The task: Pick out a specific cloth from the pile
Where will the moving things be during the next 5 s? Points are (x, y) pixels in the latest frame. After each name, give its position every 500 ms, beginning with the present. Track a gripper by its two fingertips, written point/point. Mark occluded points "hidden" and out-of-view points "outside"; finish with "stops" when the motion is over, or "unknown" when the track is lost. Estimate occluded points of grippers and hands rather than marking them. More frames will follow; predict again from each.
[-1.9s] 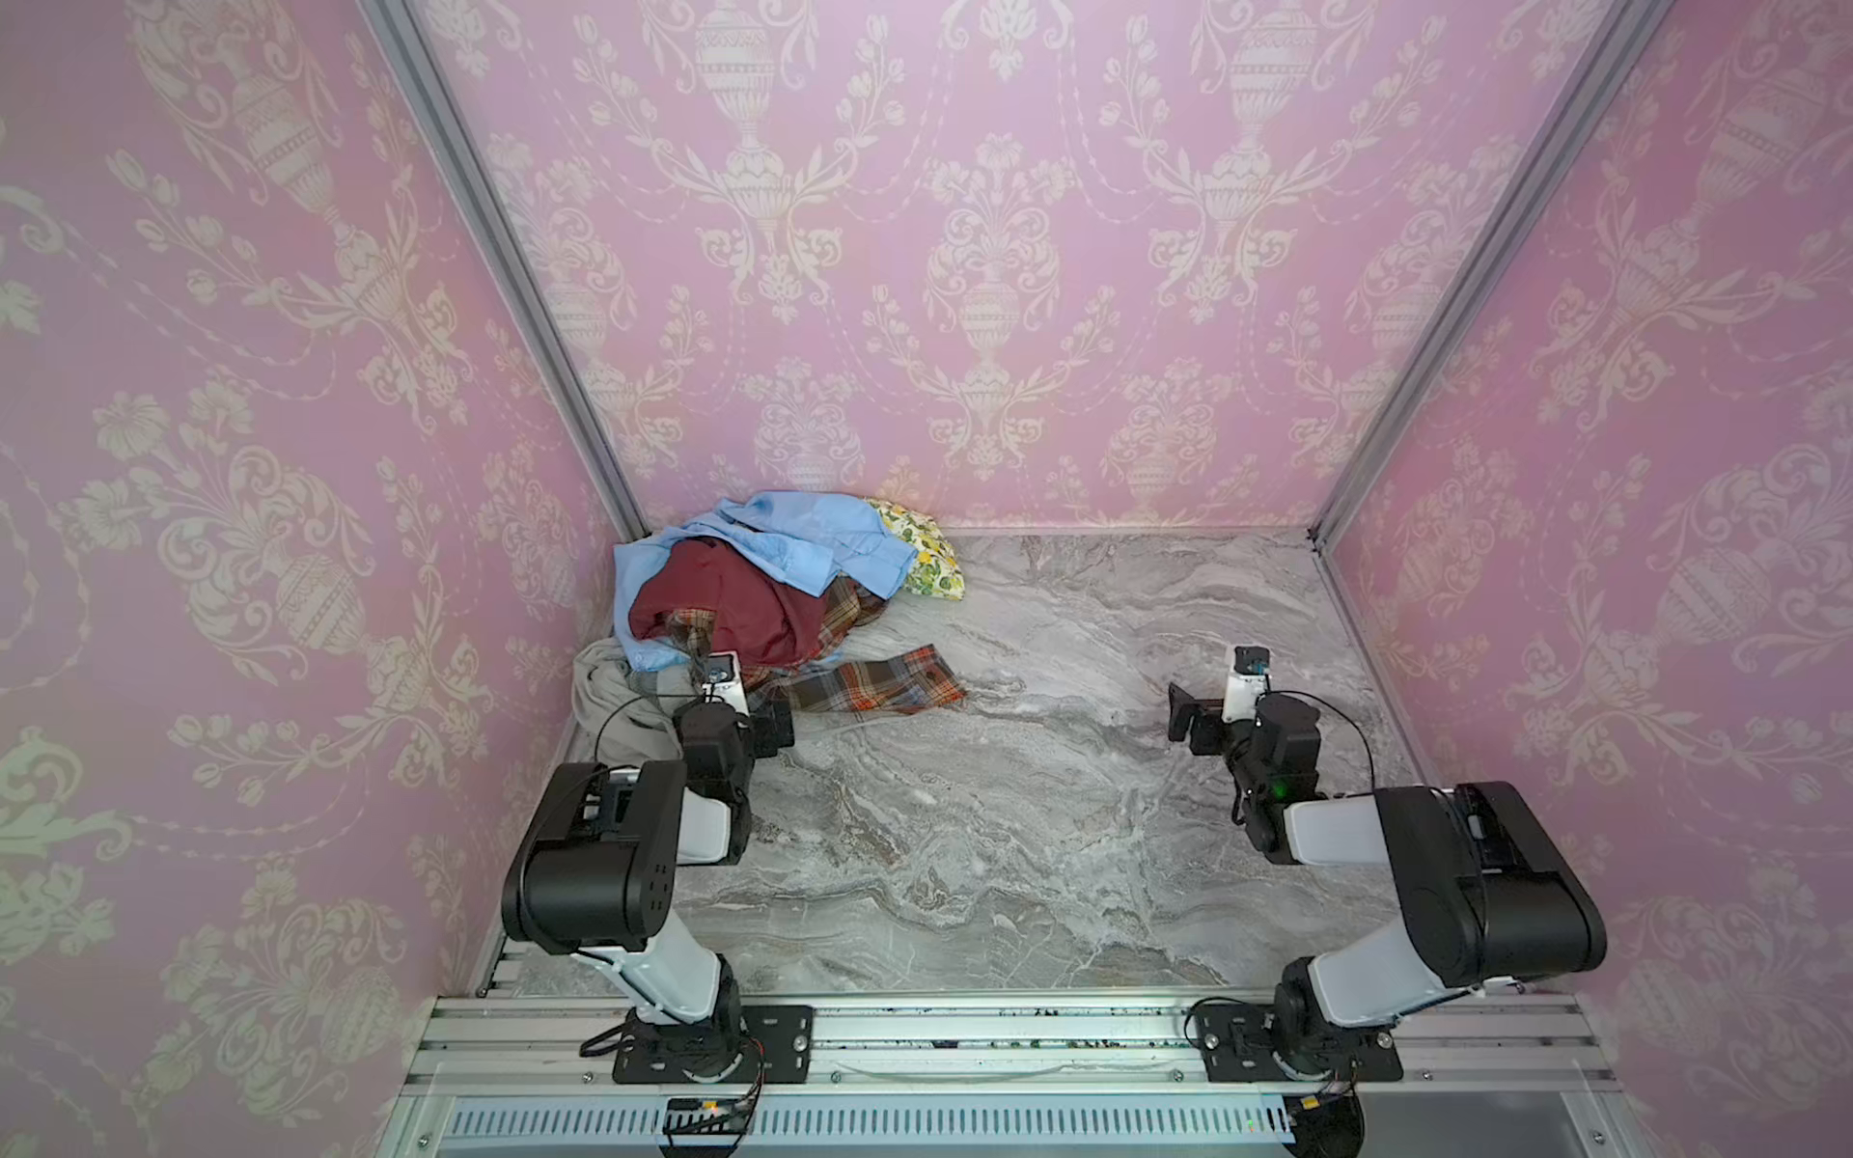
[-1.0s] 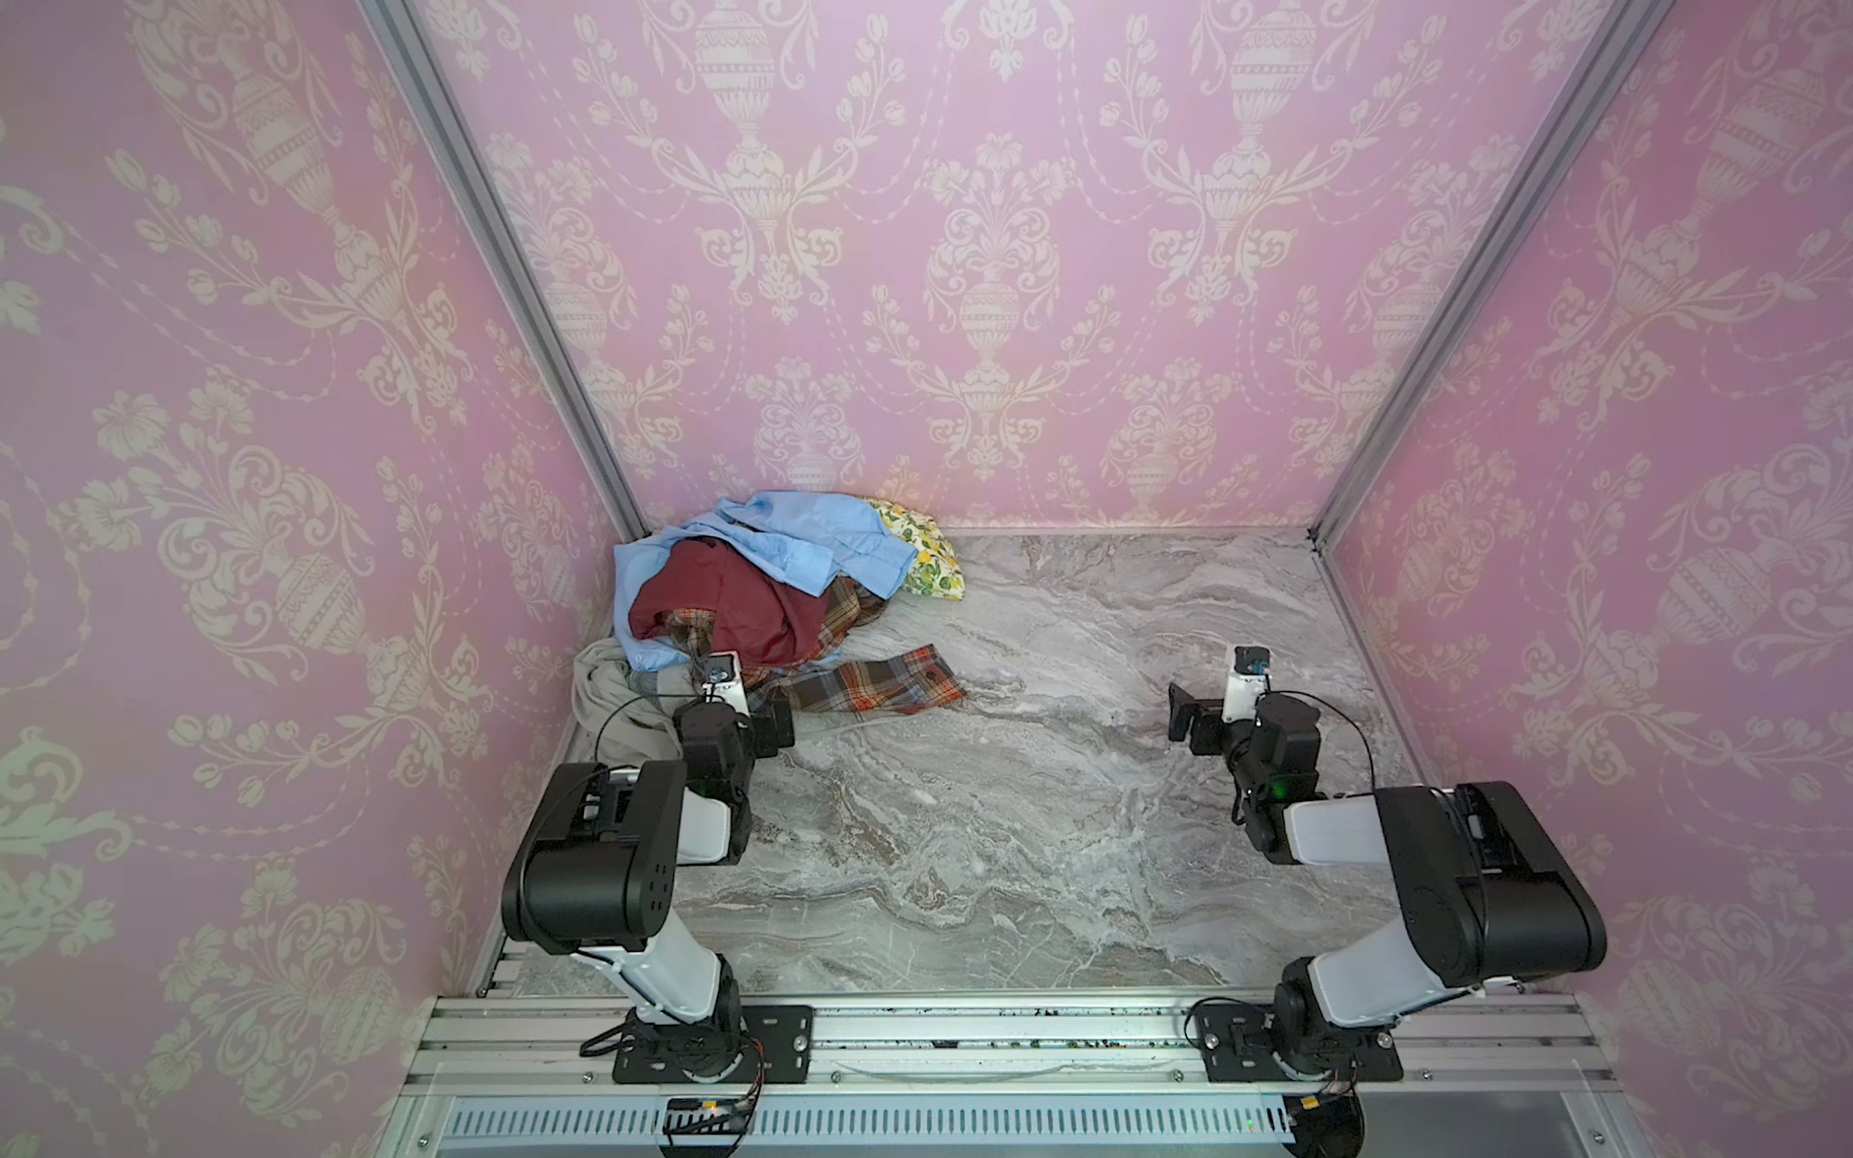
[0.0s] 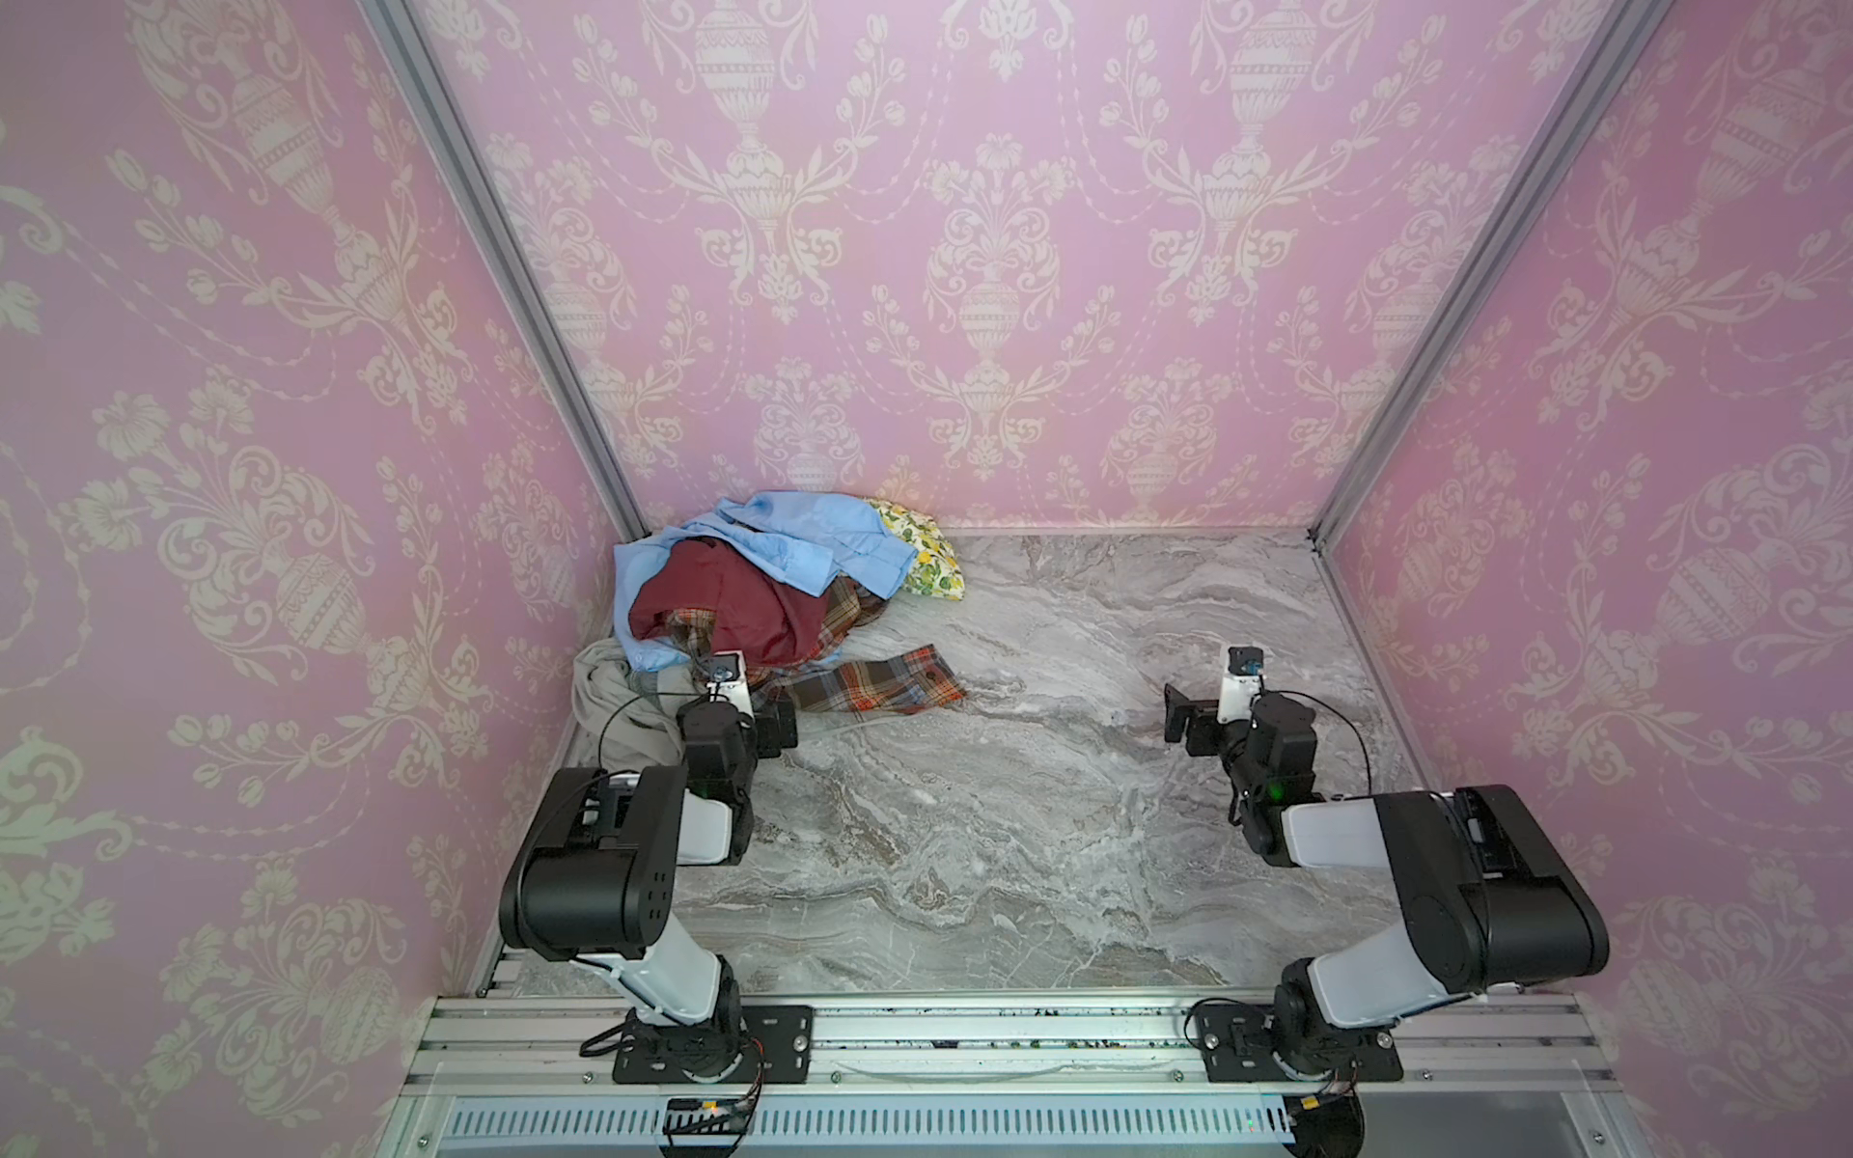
red plaid cloth: (808, 648) (808, 648) (808, 648) (808, 648) (808, 648) (808, 648) (808, 648) (808, 648) (808, 648) (802, 643) (797, 607)
robot's left gripper: (713, 696)/(783, 692) (717, 689)/(788, 687) (708, 667)/(783, 662) (727, 678)/(802, 665) (726, 694)/(793, 674) (794, 715)/(856, 709) (820, 705)/(880, 694) (819, 699)/(877, 684) (833, 688)/(862, 680) (837, 646)/(841, 646) (814, 474)/(818, 473)
robot's right gripper: (1167, 688)/(1236, 685) (1159, 679)/(1232, 670) (1177, 672)/(1254, 667) (1173, 667)/(1251, 658) (1074, 724)/(1130, 680) (1053, 738)/(1102, 690) (1051, 739)/(1100, 690) (1046, 739)/(1094, 690) (1041, 736)/(1087, 688) (1041, 731)/(1087, 686) (1024, 693)/(1077, 655)

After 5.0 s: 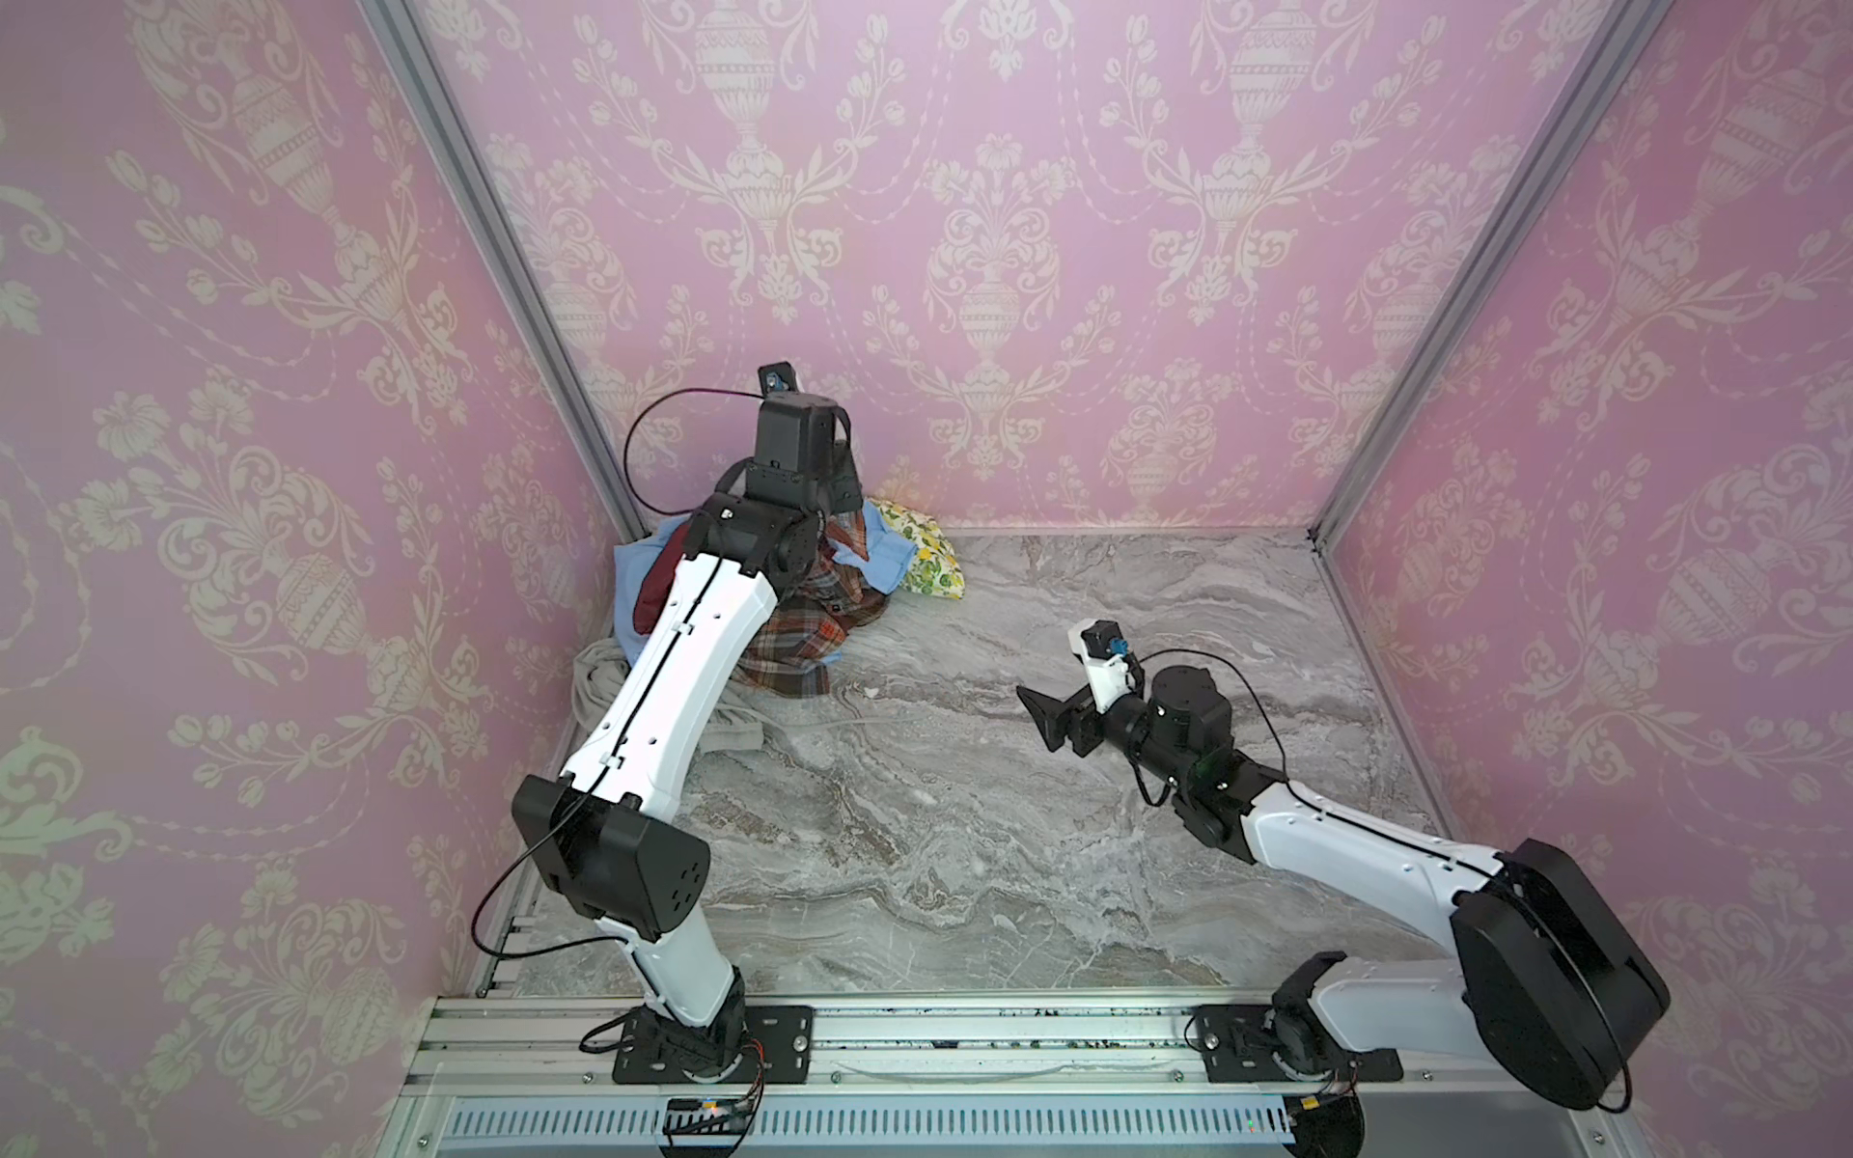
red plaid cloth: (796, 605) (794, 571) (798, 551) (797, 563) (796, 574) (795, 552) (856, 580) (890, 556) (940, 563) (977, 567) (1085, 592)
robot's left gripper: (813, 463)/(817, 463) (805, 383)/(810, 382) (824, 399)/(828, 399) (813, 453)/(818, 452) (781, 493)/(785, 492) (699, 532)/(705, 529) (698, 577)/(764, 551) (802, 594)/(871, 610) (882, 585)/(918, 603) (948, 540)/(952, 541) (1089, 500)/(1092, 503)
robot's right gripper: (1017, 689)/(1070, 651) (829, 650)/(885, 608) (714, 630)/(776, 600) (768, 593)/(835, 581) (798, 576)/(801, 575) (795, 490)/(798, 489) (842, 435)/(845, 434) (874, 421)/(877, 420) (914, 412)/(918, 411) (1010, 439)/(1013, 438) (1116, 454)/(1120, 454)

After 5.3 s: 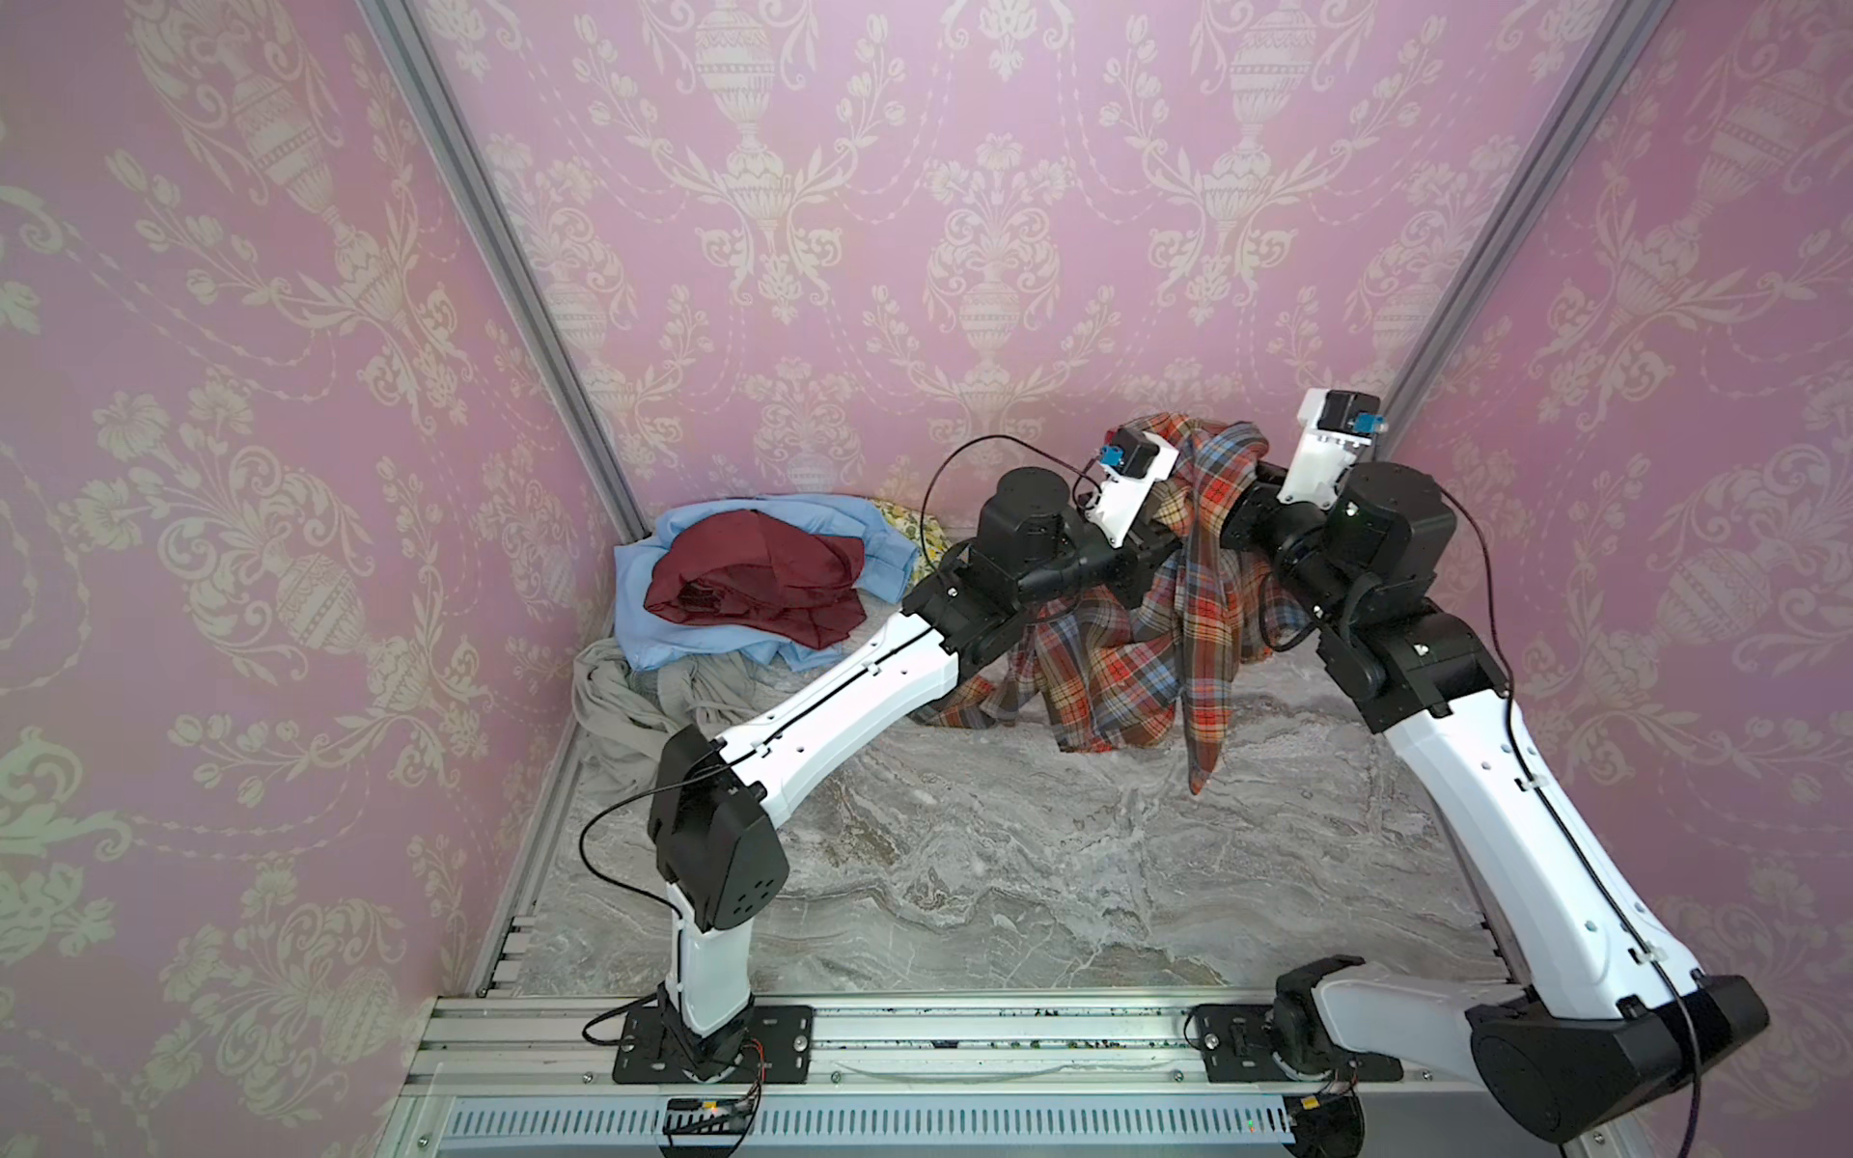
red plaid cloth: (1149, 608) (1265, 643) (1145, 668) (1073, 700) (1074, 712) (1104, 721) (1142, 733) (1122, 725) (1123, 731) (1131, 735) (1162, 707)
robot's left gripper: (1193, 521)/(1197, 524) (1309, 554)/(1312, 558) (1084, 601)/(1088, 602) (1041, 637)/(1045, 638) (1032, 648)/(1035, 647) (1087, 662)/(1091, 661) (1054, 655)/(1095, 647) (1058, 665)/(1098, 660) (1041, 688)/(1080, 691) (998, 701)/(1037, 707) (975, 684)/(1016, 689)
robot's right gripper: (1222, 458)/(1225, 458) (1355, 484)/(1359, 485) (1226, 583)/(1230, 584) (1131, 659)/(1137, 660) (1098, 662)/(1147, 673) (1146, 660)/(1204, 678) (1166, 663)/(1233, 682) (1132, 685)/(1201, 697) (1103, 663)/(1172, 672) (1078, 682)/(1146, 682) (1117, 670)/(1179, 653)

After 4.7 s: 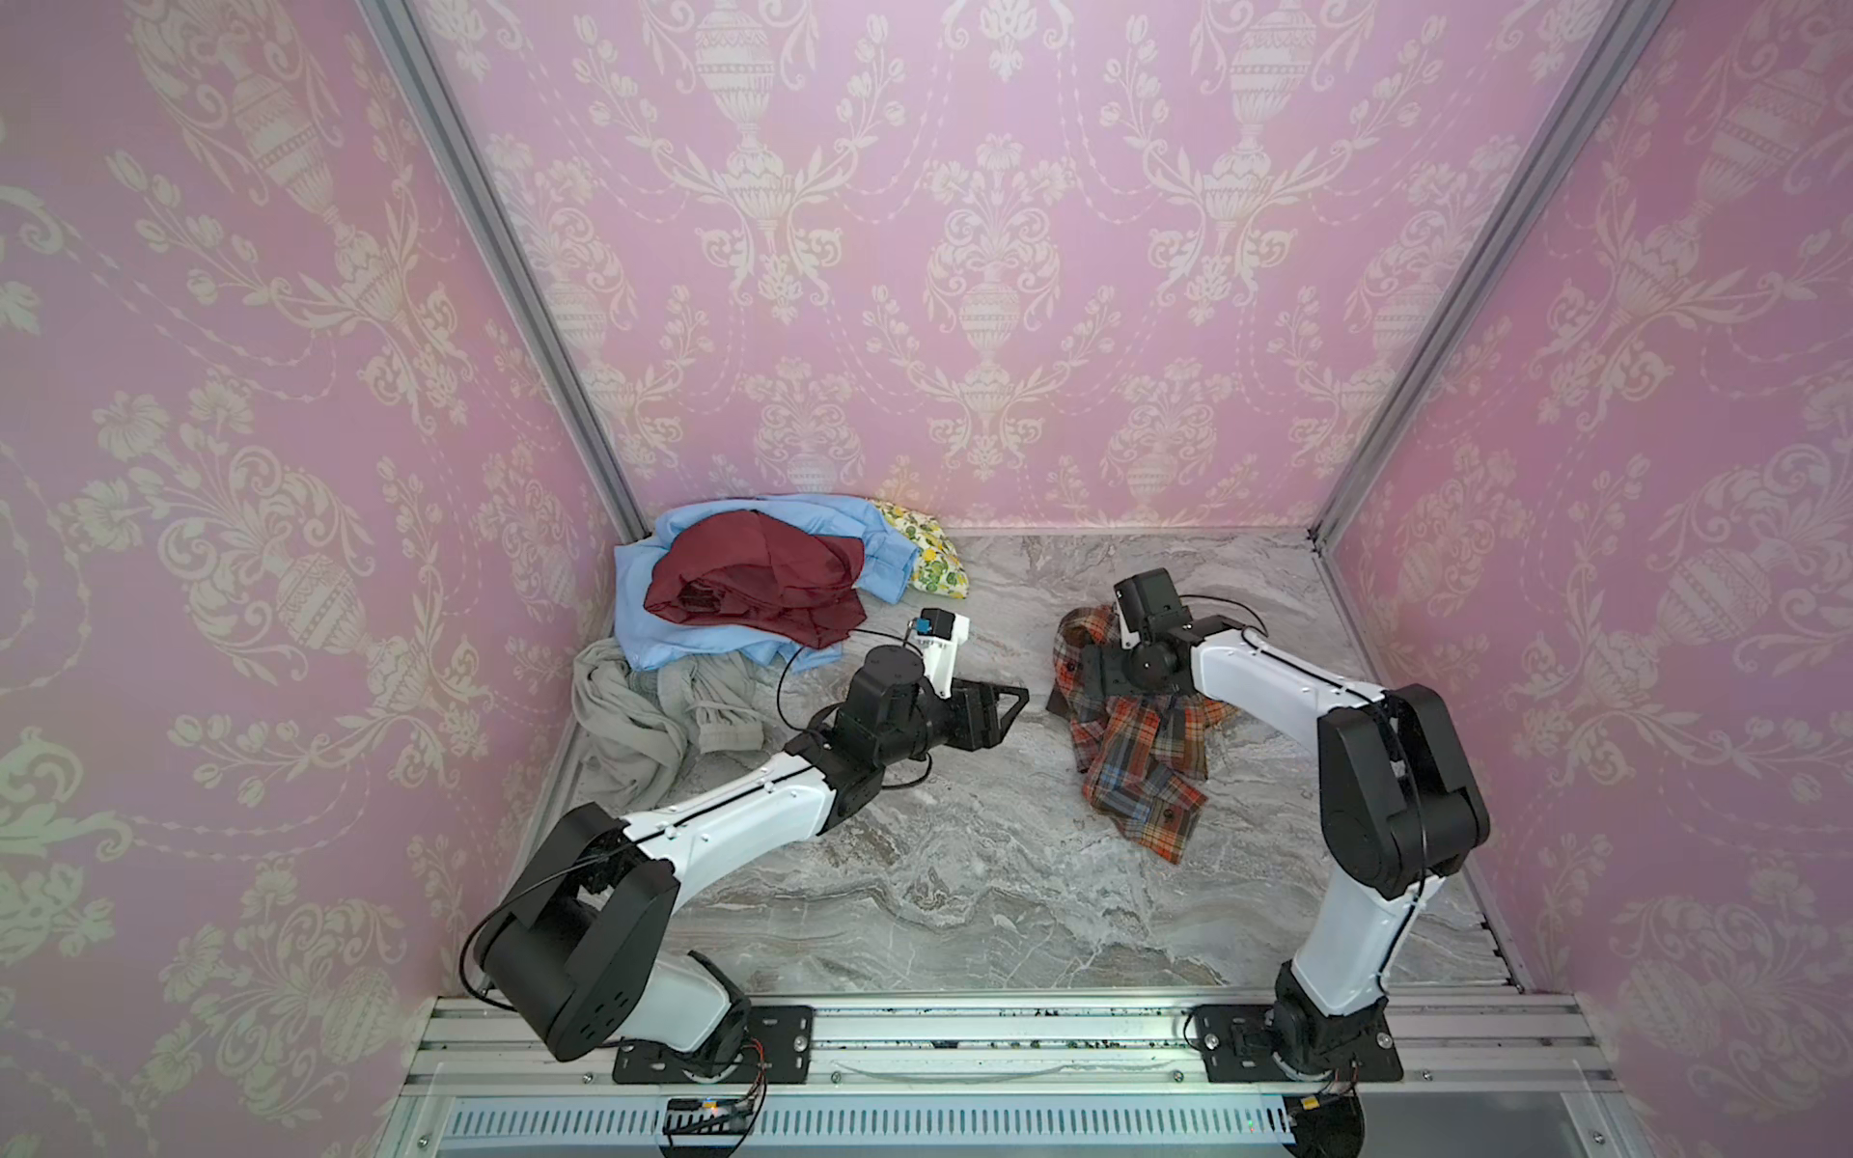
red plaid cloth: (1138, 730) (1174, 695) (1212, 671) (1228, 655) (1231, 646) (1231, 637) (1231, 628) (1231, 626) (1227, 618) stops
robot's left gripper: (986, 690)/(1026, 696) (972, 689)/(1015, 695) (959, 699)/(1004, 705) (944, 686)/(992, 692) (923, 677)/(973, 683) (918, 675)/(971, 681) (908, 671)/(964, 679) (834, 647)/(913, 656) (716, 616)/(803, 608) (704, 710)/(777, 701) (692, 703)/(764, 692)
robot's right gripper: (1091, 677)/(1158, 674) (1123, 663)/(1183, 640) (1160, 642)/(1219, 619) (1175, 625)/(1234, 602) (1183, 619)/(1240, 595) (1185, 611)/(1245, 590) (1201, 573)/(1272, 560) (1186, 597)/(1261, 587) (1195, 653)/(1273, 648) (1182, 688)/(1255, 684) (1167, 697)/(1237, 693)

